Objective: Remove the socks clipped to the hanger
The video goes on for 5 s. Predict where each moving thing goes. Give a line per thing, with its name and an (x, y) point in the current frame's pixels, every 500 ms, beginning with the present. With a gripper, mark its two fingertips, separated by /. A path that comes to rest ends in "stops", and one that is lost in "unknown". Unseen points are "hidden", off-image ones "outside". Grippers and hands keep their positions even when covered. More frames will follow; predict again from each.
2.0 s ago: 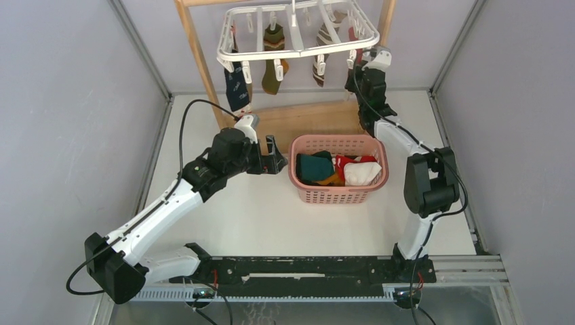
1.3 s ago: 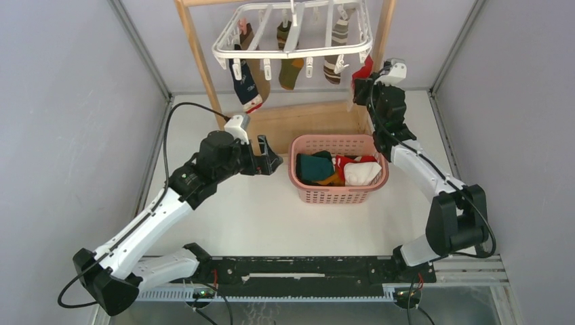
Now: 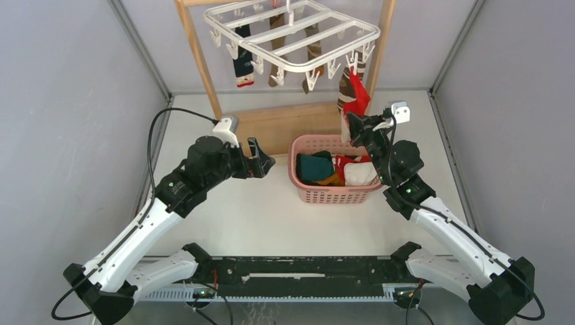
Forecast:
red sock: (354, 108) (337, 116) (318, 123) (298, 125) (287, 125) (285, 125) (283, 125) (294, 117) (320, 93) (326, 92) (325, 98)
brown and white striped sock: (349, 81) (353, 85) (355, 95) (354, 98) (352, 96) (349, 101) (345, 107) (347, 106) (356, 97) (358, 94) (358, 93)
olive green striped sock: (314, 57) (320, 60) (329, 67) (332, 69) (330, 70) (334, 76) (333, 76) (332, 72) (330, 63) (328, 59) (327, 57)
tan sock with brown cuff: (277, 49) (294, 48) (305, 48) (308, 48) (309, 48) (315, 50) (316, 50) (313, 48) (307, 47) (302, 47) (297, 47)
navy sock with red toe: (243, 57) (255, 47) (267, 41) (270, 40) (270, 40) (276, 39) (277, 39) (275, 38) (269, 38) (265, 39) (262, 41)
robot's left gripper: (250, 159)/(273, 160) (250, 159)/(273, 160) (252, 159)/(275, 161) (265, 162)/(285, 167) (270, 158)/(289, 164) (279, 156)/(291, 159) (286, 158)/(288, 159) (278, 155)/(280, 156) (274, 157)/(277, 157) (268, 157)/(283, 159) (267, 159)/(282, 162)
robot's right gripper: (349, 112)/(349, 112) (330, 126)/(330, 126) (313, 137)/(313, 137) (288, 133)/(288, 133) (276, 137)/(276, 137) (275, 140)/(275, 140) (275, 141)/(275, 141) (276, 146)/(289, 138) (328, 132)/(343, 127) (353, 116)/(370, 117) (348, 97)/(364, 97)

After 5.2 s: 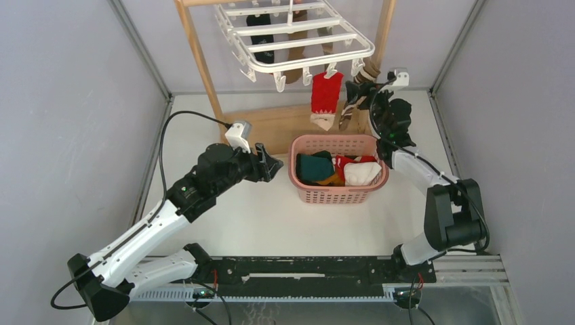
red sock: (325, 100) (325, 113) (327, 108) (294, 109) (275, 109) (265, 108) (258, 102) (259, 102) (265, 105) (267, 105) (260, 104)
brown and white striped sock: (358, 92) (360, 89) (359, 92) (350, 103) (323, 115) (303, 122) (295, 124) (292, 125) (297, 123) (286, 121) (274, 121)
olive green striped sock: (326, 56) (325, 61) (329, 61) (337, 60) (341, 74) (337, 87) (340, 92) stops
tan sock with brown cuff: (296, 47) (295, 47) (296, 48) (329, 53) (343, 61) (340, 69) (350, 74) (351, 75) (349, 70) (344, 67) (349, 70)
navy sock with red toe: (261, 41) (260, 44) (263, 43) (288, 41) (303, 40) (308, 42) (318, 44) (314, 40) (313, 39) (307, 37) (313, 39)
robot's left gripper: (266, 159)/(281, 162) (265, 157)/(281, 160) (266, 158)/(282, 160) (264, 156)/(281, 160) (266, 157)/(283, 162) (272, 159)/(289, 166) (276, 151)/(293, 155) (283, 151)/(283, 151) (277, 151)/(277, 151) (257, 145)/(257, 145) (246, 142)/(246, 142)
robot's right gripper: (349, 81)/(366, 81) (354, 77)/(354, 77) (352, 83)/(352, 83) (346, 100)/(346, 100) (316, 120)/(316, 120) (287, 124)/(287, 124) (281, 128)/(281, 128) (280, 130)/(280, 130) (286, 135)/(304, 124) (328, 126)/(350, 117) (345, 110)/(362, 107)

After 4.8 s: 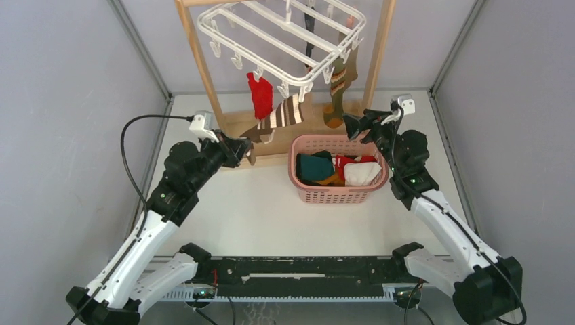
white clip hanger: (283, 39) (285, 39) (283, 39) (285, 39) (289, 37) (293, 33) (295, 32) (292, 38) stops
red sock: (261, 104) (259, 104) (254, 100) (259, 105) (257, 104) (239, 91) (238, 66) (239, 48) (245, 50) stops
brown and white striped sock: (277, 120) (270, 123) (267, 124) (269, 123) (272, 121) (279, 110) (230, 102) (243, 84) (230, 84) (224, 77) (224, 82)
olive green striped sock: (336, 92) (340, 97) (333, 97) (340, 96) (341, 100) (329, 121) (304, 128) (277, 133) (266, 132) (258, 130) (257, 128)
tan sock with brown cuff: (347, 68) (353, 74) (349, 74) (352, 75) (356, 74) (357, 91) (349, 109) (327, 113) stops
navy sock with red toe: (309, 38) (319, 41) (316, 41) (321, 42) (325, 41) (340, 53) (360, 73) (349, 80) (352, 82) (349, 84) (355, 89)
robot's left gripper: (248, 140)/(248, 140) (241, 146)/(241, 146) (239, 149)/(239, 149) (239, 146)/(239, 146) (240, 146)/(240, 146) (232, 149)/(243, 149) (228, 151)/(242, 152) (237, 155)/(251, 157) (247, 150)/(264, 153) (256, 143)/(258, 143) (254, 140)/(254, 140)
robot's right gripper: (345, 114)/(365, 110) (336, 102)/(353, 97) (325, 95)/(340, 86) (327, 93)/(332, 90) (331, 95)/(331, 95) (314, 120)/(314, 120) (288, 134)/(288, 134) (256, 133)/(256, 133) (245, 127)/(245, 127) (242, 133)/(242, 133) (239, 138)/(249, 127)

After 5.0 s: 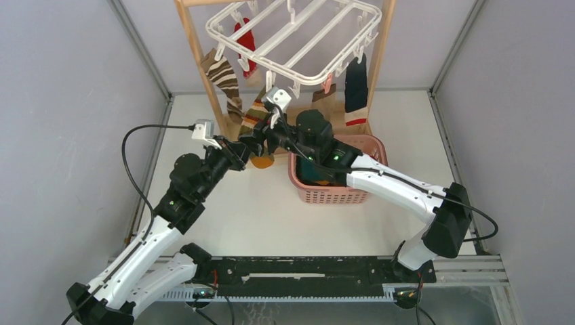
brown and white striped sock: (224, 83) (229, 74) (228, 80) (227, 78) (229, 79) (232, 80) (233, 87) (234, 87) (233, 78) (233, 72) (228, 75)
olive green striped sock: (257, 127) (258, 127) (253, 127) (253, 122) (264, 110) (275, 98) (277, 109) (284, 109) (270, 111) (268, 114) (279, 110)
tan sock with brown cuff: (324, 116) (325, 115) (323, 115) (322, 117) (319, 119) (315, 120) (311, 123) (307, 131) (301, 136) (302, 135) (306, 132)
navy sock with red toe: (356, 90) (346, 83) (352, 90) (348, 88) (350, 87) (352, 85) (355, 83) (351, 83) (348, 88) (348, 90) (353, 84)
robot's left gripper: (253, 141)/(253, 141) (251, 144)/(251, 144) (245, 142)/(245, 142) (236, 142)/(236, 142) (229, 141)/(230, 141) (234, 144)/(247, 143) (251, 144)/(264, 146) (269, 143)/(283, 148) (276, 142)/(289, 149) (286, 147)/(297, 153) (293, 146)/(300, 150)
robot's right gripper: (239, 138)/(250, 125) (272, 151)/(291, 131) (324, 131)/(344, 120) (314, 128)/(328, 118) (302, 130)/(307, 125) (306, 128)/(306, 128) (311, 129)/(311, 129) (308, 136)/(308, 136) (300, 144)/(300, 144) (300, 141)/(300, 141) (302, 132)/(302, 132)

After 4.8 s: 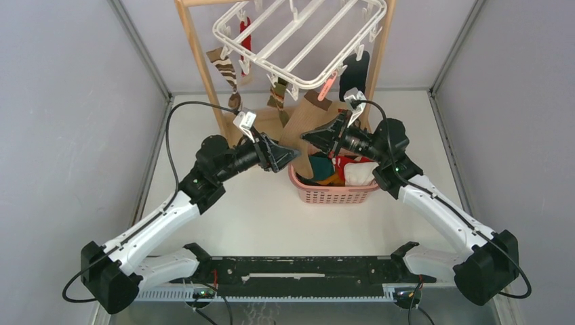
olive green striped sock: (279, 102) (280, 126) (279, 124) (278, 121) (281, 114) stops
tan sock with brown cuff: (305, 131) (308, 136) (311, 135) (314, 134) (315, 134) (316, 134) (318, 130) (316, 133) stops
robot's left gripper: (290, 146)/(300, 152) (300, 149)/(301, 150) (293, 144)/(295, 144) (294, 144)/(295, 144) (291, 143)/(293, 142) (288, 144)/(296, 142) (285, 143)/(298, 141) (290, 139)/(301, 137) (290, 148)/(301, 141) stops
robot's right gripper: (302, 134)/(302, 134) (303, 132)/(303, 132) (304, 134)/(308, 131) (328, 115)/(337, 107) (329, 113)/(336, 106) (314, 136)/(321, 130) (312, 139)/(312, 139) (307, 141)/(307, 141) (300, 149)/(300, 149) stops

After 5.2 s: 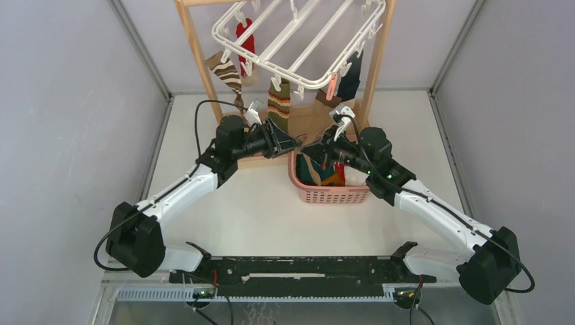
olive green striped sock: (279, 116) (280, 117) (279, 114) (279, 117) (275, 113) (273, 111) (271, 110) stops
tan sock with brown cuff: (314, 134) (314, 133) (312, 127) (311, 132) (307, 134) (302, 132) (297, 131) (294, 131) (294, 131) (294, 133) (296, 137)
robot's left gripper: (297, 146)/(301, 143) (299, 143)/(304, 137) (304, 137)/(304, 137) (302, 140)/(302, 140) (296, 140)/(296, 140) (291, 140)/(291, 140) (282, 138)/(282, 138) stops
robot's right gripper: (301, 148)/(301, 148) (303, 145)/(303, 145) (303, 146)/(303, 146) (303, 148)/(308, 143) (320, 137)/(333, 126) (342, 100)/(349, 91) (321, 98)/(324, 84) (316, 96)/(319, 82) (313, 91)/(316, 78) (313, 85)/(314, 76) (311, 84)/(311, 80)

